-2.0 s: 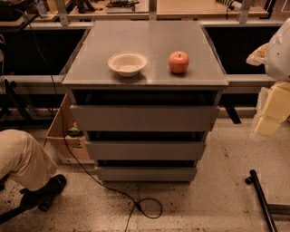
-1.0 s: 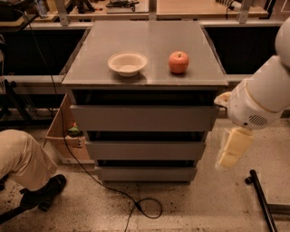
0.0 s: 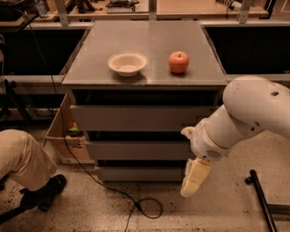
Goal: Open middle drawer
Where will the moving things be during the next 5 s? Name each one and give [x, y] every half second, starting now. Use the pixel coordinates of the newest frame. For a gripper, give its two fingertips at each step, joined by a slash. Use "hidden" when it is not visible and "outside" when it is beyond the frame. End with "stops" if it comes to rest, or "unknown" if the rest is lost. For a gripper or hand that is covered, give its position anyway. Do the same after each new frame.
robot gripper: [182, 132]/[185, 194] [172, 135]/[172, 193] [164, 137]/[162, 189] [159, 143]/[155, 191] [154, 150]/[150, 194] [153, 150]/[148, 194] [152, 146]/[145, 188] [150, 142]/[142, 182] [148, 138]/[140, 175] [147, 139]/[138, 170] [145, 139]/[137, 164]

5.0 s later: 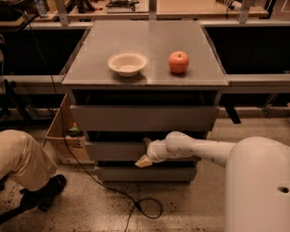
grey middle drawer: [145, 147] [145, 151] [145, 157] [145, 157] [145, 159] [145, 162] [145, 169] stops
robot gripper: [145, 139]/[137, 164] [142, 146]/[139, 159] [139, 155]/[137, 167] [144, 156]/[140, 187] [144, 160]/[141, 187] [142, 168]/[141, 184] [141, 180]/[141, 190] [144, 167]/[146, 195] [147, 159]/[150, 192] [149, 158]/[151, 181] [148, 163]/[149, 166]

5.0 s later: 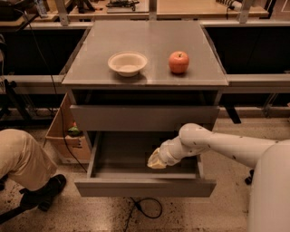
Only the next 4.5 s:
grey middle drawer: [145, 167] [145, 167] [145, 167] [145, 170] [145, 175] [145, 180] [145, 186] stops
robot gripper: [148, 163]/[149, 166] [146, 165]/[147, 168] [144, 172]/[146, 174] [144, 178]/[146, 181] [145, 187]/[147, 190] [151, 198]/[153, 202] [157, 211]/[159, 215] [164, 214]/[166, 218] [169, 207]/[172, 210] [180, 178]/[181, 181]

